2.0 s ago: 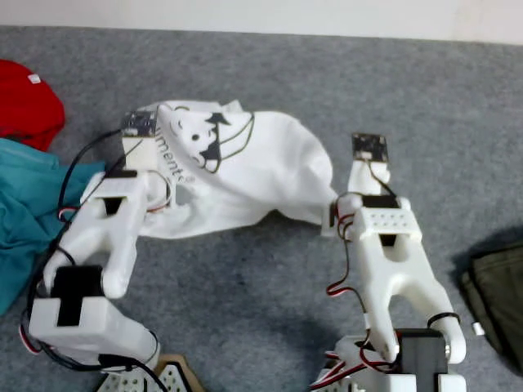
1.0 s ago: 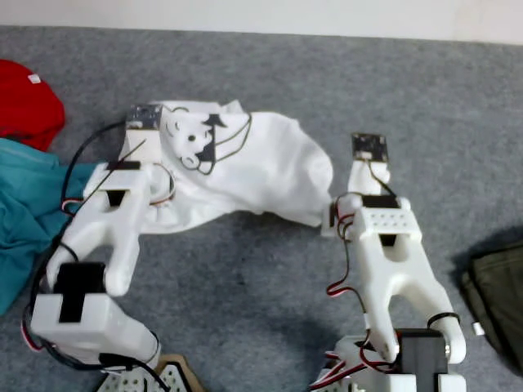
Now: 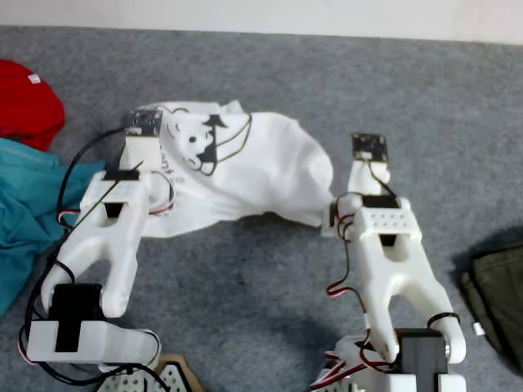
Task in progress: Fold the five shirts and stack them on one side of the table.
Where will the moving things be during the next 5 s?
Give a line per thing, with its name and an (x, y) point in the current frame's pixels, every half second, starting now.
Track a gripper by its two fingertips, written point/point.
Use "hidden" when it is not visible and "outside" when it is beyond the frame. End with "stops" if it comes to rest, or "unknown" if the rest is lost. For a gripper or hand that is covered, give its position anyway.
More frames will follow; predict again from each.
white T-shirt with cartoon print: (225, 167) (222, 167) (191, 184) (185, 189) (185, 190) (187, 189) (197, 183) (199, 171) (200, 167) (196, 163) (199, 155)
left gripper: (156, 205)/(149, 205) (136, 194)/(128, 194) (67, 190)/(60, 191) (63, 191)/(56, 193) (64, 191)/(57, 193) (70, 193)/(63, 196) (70, 178)/(62, 182) (67, 148)/(59, 152) (68, 112)/(60, 116) (2, 51)/(0, 55) (15, 34)/(10, 37)
right gripper: (338, 209)/(348, 210) (338, 209)/(348, 210) (317, 224)/(334, 221) (264, 258)/(283, 245) (246, 270)/(262, 256) (262, 253)/(269, 248) (320, 201)/(327, 200) (333, 181)/(342, 180) (355, 181)/(364, 178) (406, 165)/(422, 157) (384, 116)/(397, 109)

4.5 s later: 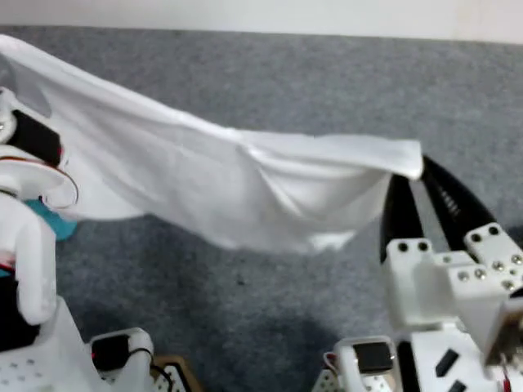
white T-shirt with cartoon print: (196, 163) (199, 155) (201, 146) (204, 132) (207, 110) (192, 140) (180, 199) (206, 149) (217, 117) (219, 124) (217, 147)
left gripper: (2, 51)/(0, 55) (15, 34)/(10, 37) (27, 16)/(19, 20) (37, 3)/(28, 7) outside outside outside outside outside (103, 17)/(96, 21) (123, 82)/(116, 87)
right gripper: (406, 165)/(422, 157) (384, 116)/(397, 109) (361, 66)/(373, 61) (355, 34)/(367, 29) (379, 34)/(393, 29) (409, 100)/(425, 88) (399, 171)/(415, 158) (378, 73)/(391, 67) outside (313, 25)/(321, 24) (295, 94)/(303, 92)

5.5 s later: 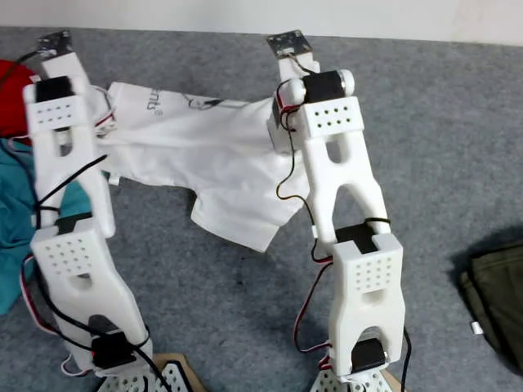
white T-shirt with cartoon print: (217, 157) (215, 160) (214, 162) (213, 165) stops
left gripper: (109, 127)/(100, 129) (93, 152)/(85, 155) (97, 163)/(87, 166) (103, 160)/(86, 164) (104, 145)/(81, 150) (132, 149)/(110, 151) (147, 163)/(132, 164) stops
right gripper: (283, 135)/(292, 132) (277, 156)/(287, 153) (272, 183)/(286, 178) (271, 216)/(285, 208) (262, 231)/(277, 220) (230, 243)/(245, 230) (230, 234)/(243, 223) (227, 222)/(238, 213) (223, 210)/(233, 203) (217, 204)/(225, 198) (213, 216)/(222, 209)

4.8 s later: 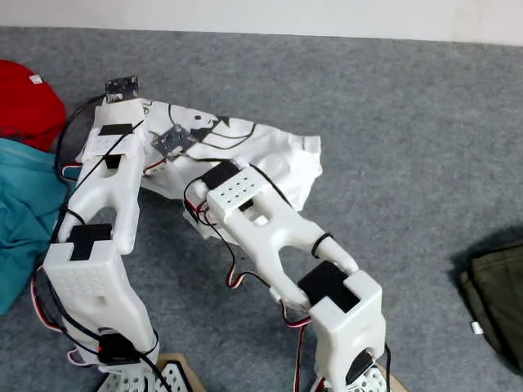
right gripper: (206, 215)/(214, 208) (226, 217)/(237, 210) (262, 201)/(276, 194) (288, 163)/(305, 158) (294, 147)/(311, 143) (288, 141)/(305, 137) (276, 149)/(292, 145) (281, 149)/(295, 146) (286, 143)/(301, 140) (283, 143)/(295, 140) (284, 133)/(293, 132)

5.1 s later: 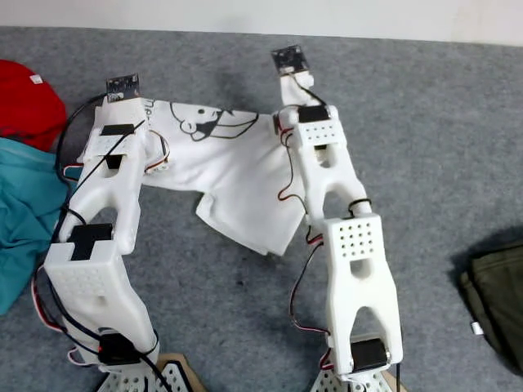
left gripper: (149, 163)/(134, 164) (136, 147)/(119, 150) (69, 122)/(52, 130) (90, 118)/(74, 125) (108, 108)/(93, 115) (114, 99)/(101, 105) (113, 100)/(102, 105) (113, 105)/(104, 109) (108, 118)/(99, 122) (101, 135)/(87, 141) (102, 145)/(82, 153)
right gripper: (285, 130)/(294, 128) (284, 127)/(293, 125) (283, 137)/(293, 135) (280, 143)/(290, 141) (279, 145)/(288, 143) (279, 145)/(288, 143) (279, 146)/(288, 144) (279, 147)/(288, 145) (279, 147)/(289, 145) (278, 146)/(292, 143) (275, 151)/(292, 147)

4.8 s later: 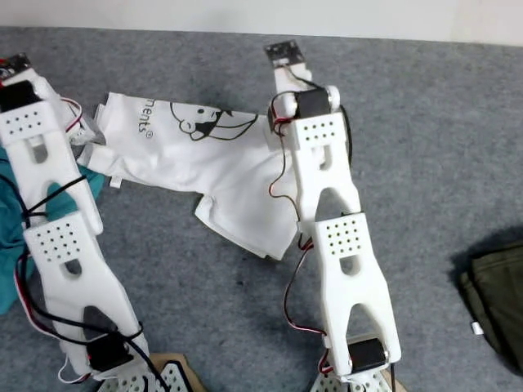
left gripper: (99, 142)/(82, 149) (106, 150)/(83, 158) (107, 154)/(86, 163) (118, 156)/(110, 159) (117, 162)/(109, 165) (116, 167)/(108, 171) (108, 166)/(96, 170) (98, 164)/(83, 169) (84, 161)/(68, 167) (86, 163)/(69, 170) (92, 173)/(75, 180)
right gripper: (278, 145)/(294, 141) (271, 160)/(288, 156) (271, 162)/(288, 158) (271, 162)/(288, 158) (271, 162)/(288, 158) (271, 162)/(288, 158) (282, 170)/(298, 167) (275, 199)/(292, 193) (243, 259)/(258, 245) (240, 256)/(253, 244) (244, 253)/(253, 244)

